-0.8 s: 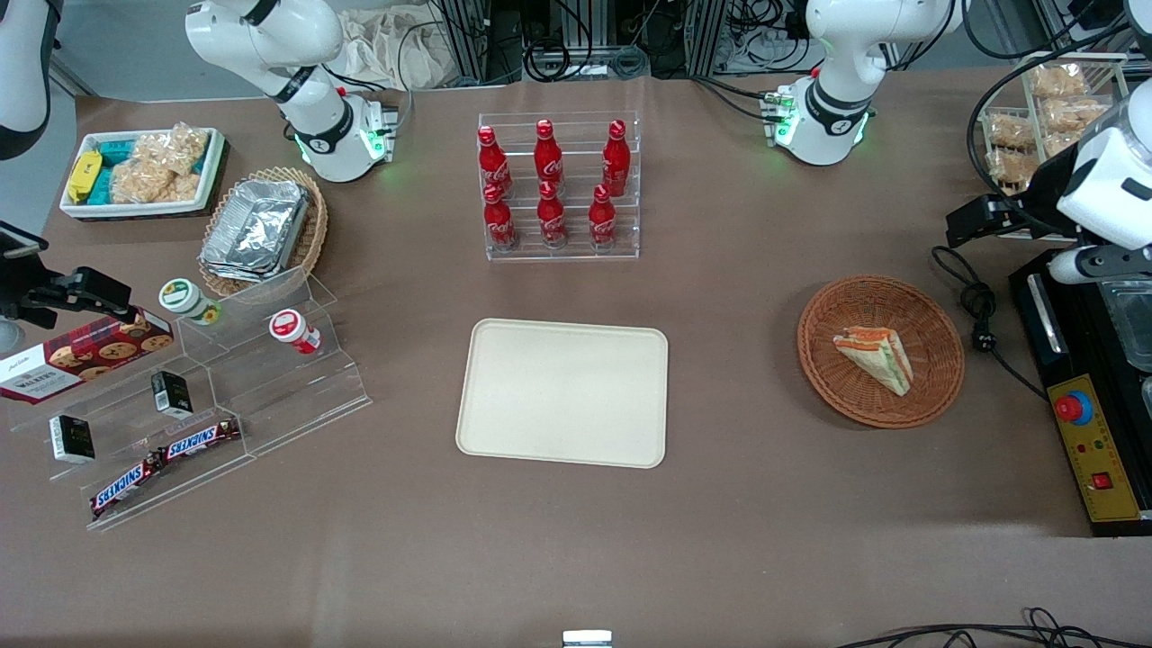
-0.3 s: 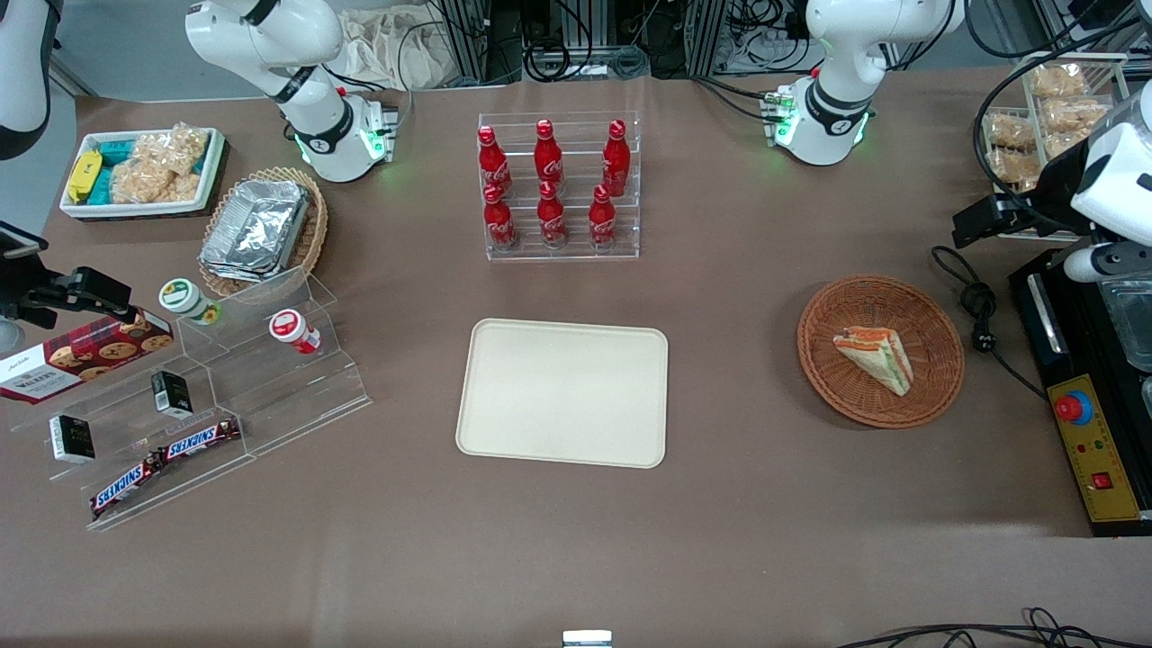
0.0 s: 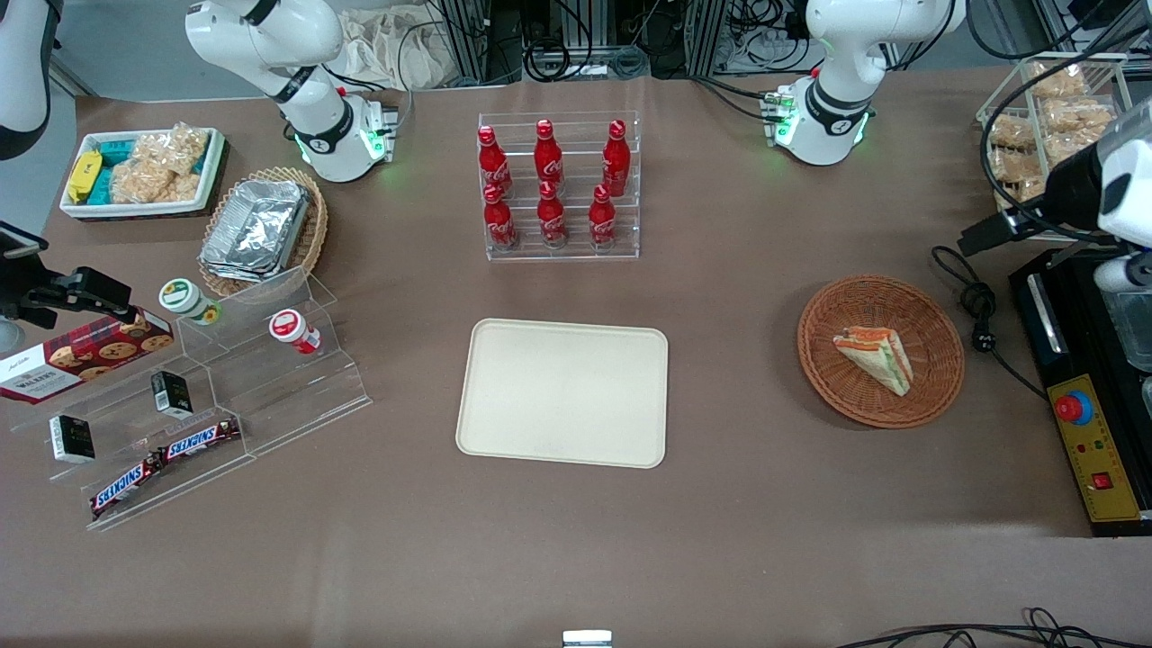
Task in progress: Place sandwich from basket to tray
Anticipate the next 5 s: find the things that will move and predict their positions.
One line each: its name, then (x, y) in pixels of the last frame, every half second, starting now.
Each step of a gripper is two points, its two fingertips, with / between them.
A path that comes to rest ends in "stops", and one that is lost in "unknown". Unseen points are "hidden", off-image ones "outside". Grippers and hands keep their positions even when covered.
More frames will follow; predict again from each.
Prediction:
wrapped triangular sandwich: (877, 356) (877, 356) (877, 356) (877, 356) (877, 356) (877, 356) (877, 356) (888, 351) (918, 300) (774, 300) (705, 332)
gripper: (970, 261)/(1035, 235) (943, 309)/(985, 268) (897, 335)/(927, 294) (881, 343)/(909, 304) (877, 352)/(904, 314) (877, 361)/(903, 324) (871, 368)/(894, 334) (886, 359)/(896, 344) (916, 302)/(926, 296) (764, 285)/(777, 284) (671, 318)/(682, 319)

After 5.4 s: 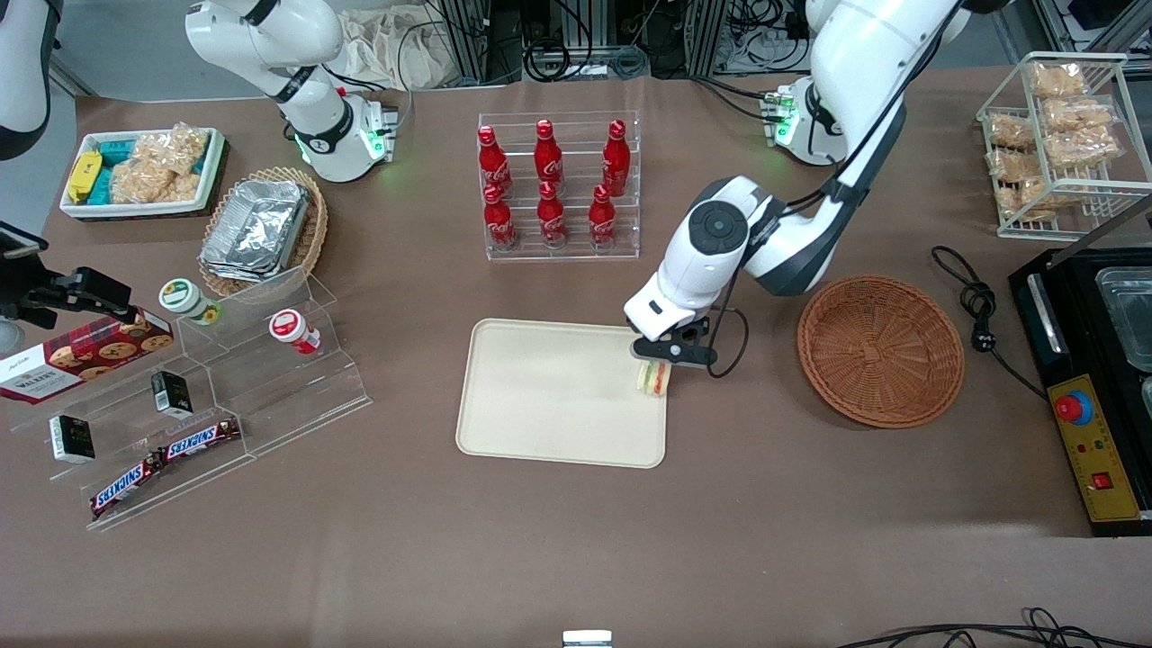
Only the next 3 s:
wrapped triangular sandwich: (655, 358) (646, 383) stops
gripper: (649, 345)/(659, 346) (640, 373)/(650, 374) (636, 373)/(653, 374) (622, 373)/(669, 375) (668, 388)/(723, 381) (753, 353)/(813, 336) (863, 290)/(931, 276)

